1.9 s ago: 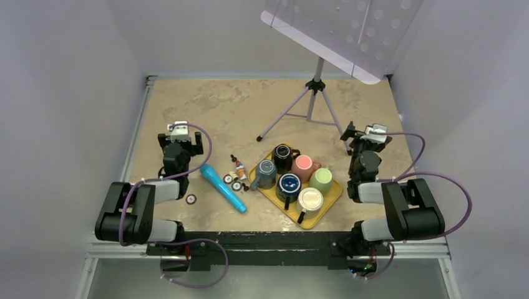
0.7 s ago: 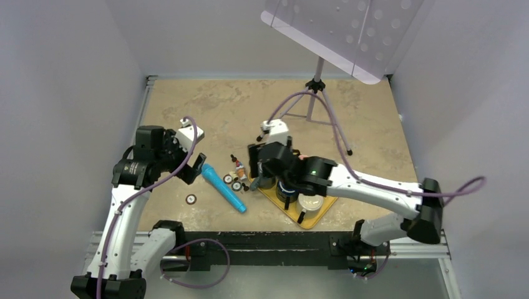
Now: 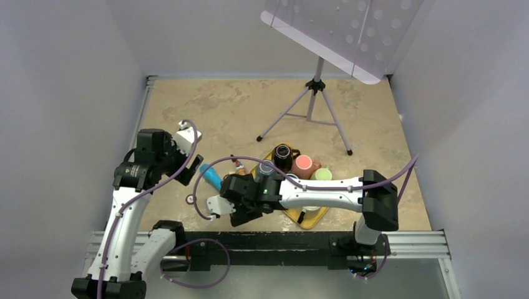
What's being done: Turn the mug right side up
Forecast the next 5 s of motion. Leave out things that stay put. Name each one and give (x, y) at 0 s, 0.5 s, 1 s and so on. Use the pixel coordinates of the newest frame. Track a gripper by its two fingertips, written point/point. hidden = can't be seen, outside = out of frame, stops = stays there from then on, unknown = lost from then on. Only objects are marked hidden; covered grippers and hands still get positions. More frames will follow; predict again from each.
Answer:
gray mug: (264, 174) hidden hidden (249, 141) hidden hidden (227, 153) (185, 145) (158, 149) stops
robot's left gripper: (173, 156)/(194, 172) (172, 155)/(194, 171) (173, 156)/(195, 171) (179, 144)/(200, 160) (204, 136)/(216, 161) (217, 144)/(222, 161) (222, 163)/(222, 164) (181, 144)/(183, 145) (161, 150)/(163, 151) (162, 152)/(165, 154) (159, 139)/(169, 145)
robot's right gripper: (249, 207)/(242, 183) (260, 194)/(251, 175) (256, 181)/(255, 180) (241, 158)/(241, 155) (239, 131)/(241, 128) (220, 143)/(222, 140) (219, 142)/(220, 138) (225, 139)/(245, 117) (238, 153)/(255, 132) (253, 148)/(271, 130) (276, 161)/(298, 151)

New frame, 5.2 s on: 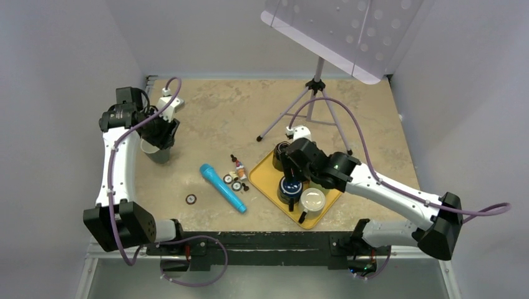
dark blue mug: (290, 188) hidden hidden (276, 172) (248, 144) (218, 127) (219, 123) (204, 120) (189, 134) (190, 135) (192, 140)
robot's left gripper: (163, 137)/(173, 144) (173, 140)/(182, 148) (175, 143)/(184, 151) (186, 153)/(194, 161) (207, 145)/(213, 157) (211, 137)/(215, 146) (211, 132)/(214, 140) (213, 132)/(214, 133) (188, 150)/(190, 151) (192, 139)/(193, 140) (193, 144)/(197, 148)
robot's right gripper: (286, 173)/(303, 167) (289, 204)/(297, 201) (289, 201)/(291, 201) (280, 191)/(282, 190) (243, 161)/(245, 159) (217, 150)/(219, 148) (222, 148)/(224, 147) (211, 153)/(223, 139) (252, 148)/(276, 142) (276, 137)/(300, 135) (279, 136)/(299, 134)

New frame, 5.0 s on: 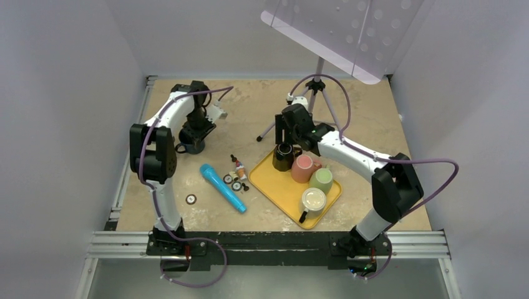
black mug: (283, 159) (278, 165) (269, 178) (269, 177) (268, 176) (266, 175) (270, 178) (275, 172) (273, 155) (269, 148) (266, 146)
robot's left gripper: (193, 144)/(197, 148) (190, 132)/(197, 139) (190, 138)/(197, 145) (191, 142)/(198, 148) (193, 142)/(199, 148) (193, 144)/(200, 150) (196, 145)/(202, 151) (218, 148)/(223, 157) (233, 146)/(236, 157) (247, 140)/(249, 152) (254, 143)/(253, 148)
robot's right gripper: (279, 137)/(298, 135) (269, 148)/(278, 146) (257, 155)/(279, 149) (271, 145)/(290, 150) (271, 156)/(287, 166) (264, 158)/(277, 165) (264, 160)/(265, 160) (264, 157)/(265, 157) (264, 135)/(266, 134) (261, 130)/(262, 129) (259, 126)/(259, 125)

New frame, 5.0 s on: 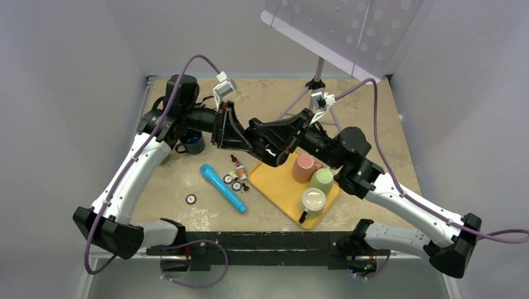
black mug: (266, 146) (244, 145) (178, 171) (153, 176) (150, 176) stops
pink mug: (303, 168) (303, 168) (303, 168) (303, 168) (303, 168) (303, 168) (287, 174) (284, 175) (286, 177) (289, 181) (285, 174)
robot's left gripper: (254, 143)/(253, 148) (241, 145)/(242, 146) (175, 178)/(176, 179) (155, 180)/(156, 181) (152, 176)/(158, 182) (148, 168)/(159, 178) (148, 166)/(160, 177) (151, 167)/(162, 177) (152, 169)/(163, 180) (156, 172)/(167, 184) (178, 163)/(188, 176)
robot's right gripper: (258, 126)/(259, 125) (251, 120)/(262, 115) (261, 140)/(282, 138) (281, 147)/(305, 148) (297, 149)/(321, 154) (297, 150)/(313, 154) (267, 156)/(282, 156) (279, 147)/(299, 149) (281, 162)/(295, 162) (284, 165)/(286, 165) (277, 151)/(279, 151)

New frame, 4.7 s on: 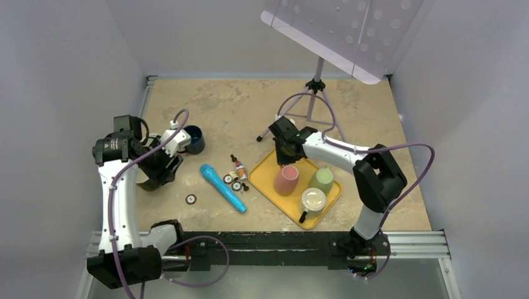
pink mug: (286, 180) (284, 169) (283, 158) (279, 149) (266, 142) (241, 134) (226, 132) stops
light green mug: (322, 180) (322, 180) (322, 180) (322, 180) (322, 180) (322, 180) (322, 180) (322, 180) (319, 181) (307, 180) (303, 180)
robot's left gripper: (163, 167)/(174, 179) (193, 158)/(201, 172) (229, 154)/(233, 168) (250, 143)/(253, 152) (263, 149)/(263, 150) (238, 141)/(239, 142) (227, 137)/(228, 138) (222, 128)/(228, 137) (218, 123)/(225, 134) (215, 131)/(222, 143) (214, 135)/(221, 147)
robot's right gripper: (280, 163)/(282, 163) (277, 147)/(279, 146) (278, 139)/(280, 138) (275, 121)/(277, 120) (268, 118)/(269, 117) (269, 127)/(283, 127) (290, 143)/(308, 145) (308, 152)/(330, 158) (316, 159)/(334, 167) (273, 156)/(289, 157) (282, 167)/(297, 157)

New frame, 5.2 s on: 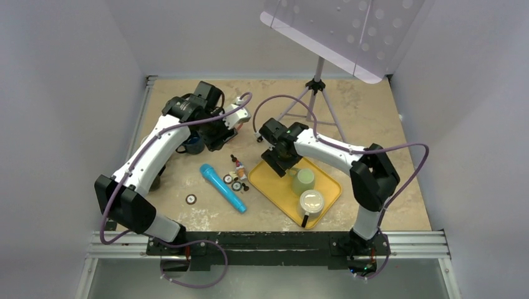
light green mug: (303, 180) (298, 177) (288, 158) (274, 147) (261, 138) (235, 142) (176, 161) (180, 169) stops
white mug with black handle: (311, 204) (311, 205) (310, 206) (310, 206) (310, 206) (310, 206) (310, 206) (310, 206) (310, 206) (306, 203) (287, 183)
robot's left gripper: (214, 136)/(221, 148) (214, 137)/(221, 148) (224, 135)/(230, 150) (237, 130)/(237, 154) (249, 136)/(248, 146) (229, 146)/(230, 147) (181, 170)/(182, 171) (186, 174)/(187, 175) (184, 166)/(192, 174) (188, 163)/(195, 171) (190, 165)/(197, 173)
robot's right gripper: (283, 174)/(295, 162) (291, 173)/(292, 172) (282, 121)/(284, 120) (278, 111)/(279, 110) (264, 116)/(265, 114) (248, 109)/(268, 100) (270, 139)/(296, 137) (292, 168)/(317, 168) (297, 189)/(322, 190) (298, 205)/(324, 206) (277, 186)/(301, 185)

